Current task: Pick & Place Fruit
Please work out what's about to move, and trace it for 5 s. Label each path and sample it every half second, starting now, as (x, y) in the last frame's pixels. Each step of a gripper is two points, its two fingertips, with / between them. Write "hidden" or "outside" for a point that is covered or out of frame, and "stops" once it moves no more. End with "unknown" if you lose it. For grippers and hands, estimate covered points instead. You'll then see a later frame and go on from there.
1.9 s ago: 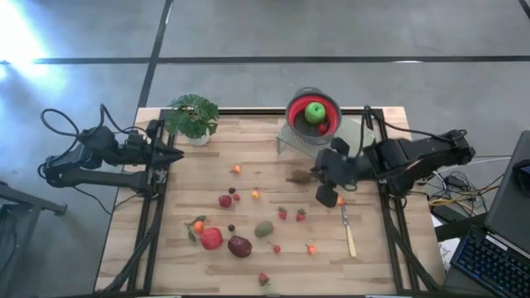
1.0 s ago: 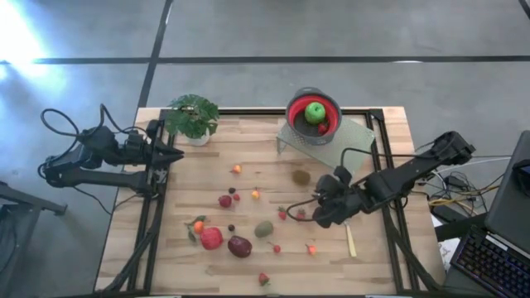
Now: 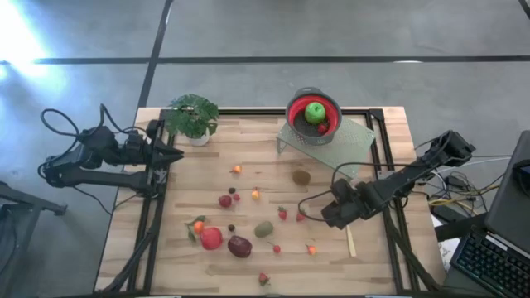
orange-yellow cherry: hidden hidden hidden hidden hidden hidden (310, 166) hidden (327, 117) (325, 115) hidden
robot's right gripper: (333, 207)/(340, 202) (339, 205)/(344, 202) (336, 203)/(344, 199) (335, 204)/(343, 200) (335, 204)/(339, 202) (315, 202)/(318, 199) (307, 177)/(309, 172) (316, 144)/(319, 139) (324, 124)/(327, 120) (323, 121)/(326, 117) (323, 126)/(329, 119)

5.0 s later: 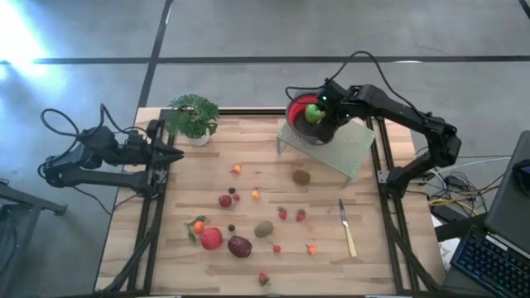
robot's right gripper: (323, 126)/(329, 119) (320, 125)/(327, 117) (306, 152)/(309, 146) (306, 179)/(307, 177) (304, 200)/(306, 194) (300, 216)/(301, 204) (298, 224)/(299, 209) (299, 223)/(300, 210) (301, 222)/(301, 212) (298, 216)/(298, 210) (294, 208)/(294, 201)

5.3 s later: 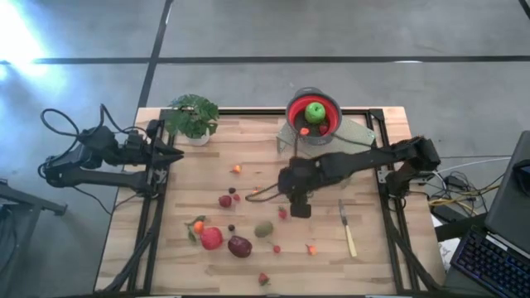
red strawberry: hidden (296, 150) (304, 120) (305, 122) hidden hidden (309, 127) stops
robot's right gripper: (287, 196)/(287, 188) (294, 153)/(296, 145) (303, 125)/(306, 118) (302, 129)/(306, 121) (303, 130)/(309, 119) (303, 150)/(306, 141) (314, 176)/(315, 172) (316, 184)/(316, 184) (335, 163)/(335, 163) (357, 157)/(357, 157) (371, 152)/(371, 152)

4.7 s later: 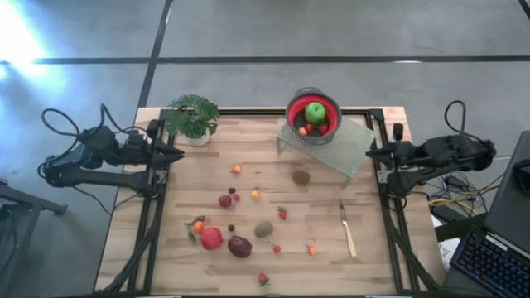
robot's left gripper: (198, 157)/(197, 160) (212, 162)/(211, 168) (220, 170)/(217, 183) (221, 174)/(219, 186) (220, 181)/(219, 192) (221, 190)/(220, 201) (221, 197)/(220, 207) (221, 194)/(219, 209) (228, 195)/(225, 210) stops

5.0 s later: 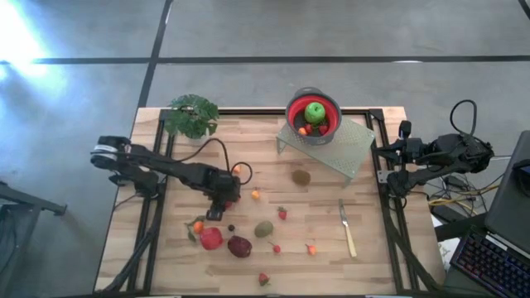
small red plum: (226, 201) (243, 194) (264, 173) (287, 127) (298, 106) (298, 107) (299, 115) (300, 122) stops
robot's left gripper: (227, 198)/(226, 208) (246, 192)/(244, 203) (271, 169)/(269, 182) (291, 114)/(292, 129) (302, 97)/(303, 109) (298, 103)/(299, 115) (297, 103)/(299, 117) (299, 103)/(299, 120) (269, 143)/(264, 161) (245, 184)/(239, 202) (253, 197)/(248, 216)

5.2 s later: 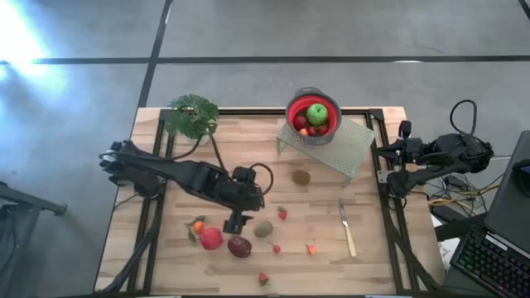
greenish kiwi: (263, 229) hidden hidden hidden (263, 229) (263, 229) (263, 229) (264, 229) (268, 223) (272, 208) (279, 189)
robot's left gripper: (256, 198)/(253, 217) (259, 202)/(257, 222) (261, 206)/(265, 225) (261, 217)/(268, 234) (258, 220)/(264, 236) (258, 216)/(260, 232) (262, 217)/(257, 231) (265, 218)/(258, 230) (268, 213)/(263, 224) (272, 200)/(268, 213) (277, 180)/(275, 194)
robot's right gripper: (371, 152)/(371, 152) (371, 152)/(371, 152) (371, 152)/(371, 152) (371, 152)/(371, 152) (371, 152)/(371, 152) (371, 152)/(371, 152) (371, 152)/(371, 152) (371, 152)/(371, 152) (371, 152)/(371, 152) (371, 150)/(371, 150) (369, 140)/(369, 140)

